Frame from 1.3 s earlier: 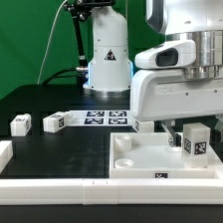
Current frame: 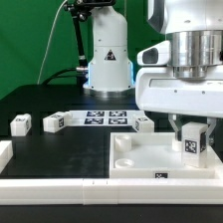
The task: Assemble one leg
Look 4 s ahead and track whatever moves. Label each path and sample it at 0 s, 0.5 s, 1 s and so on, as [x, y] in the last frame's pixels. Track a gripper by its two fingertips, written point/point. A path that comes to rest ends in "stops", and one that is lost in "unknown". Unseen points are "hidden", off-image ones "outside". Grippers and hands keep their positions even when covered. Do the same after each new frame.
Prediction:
white table leg with tags: [194, 145] [195, 145] [195, 145] [196, 145] [196, 145] [195, 145] [194, 145] [182, 145] [174, 145]
white square tabletop: [160, 155] [160, 155] [160, 155] [160, 155] [160, 155] [159, 155] [158, 155] [150, 154] [145, 153]
gripper: [186, 141]/[203, 143] [189, 140]/[200, 144] [183, 139]/[209, 146] [178, 140]/[219, 144] [179, 141]/[221, 141] [175, 143]/[215, 141] [186, 142]/[204, 142] [179, 141]/[198, 143] [164, 140]/[180, 144]

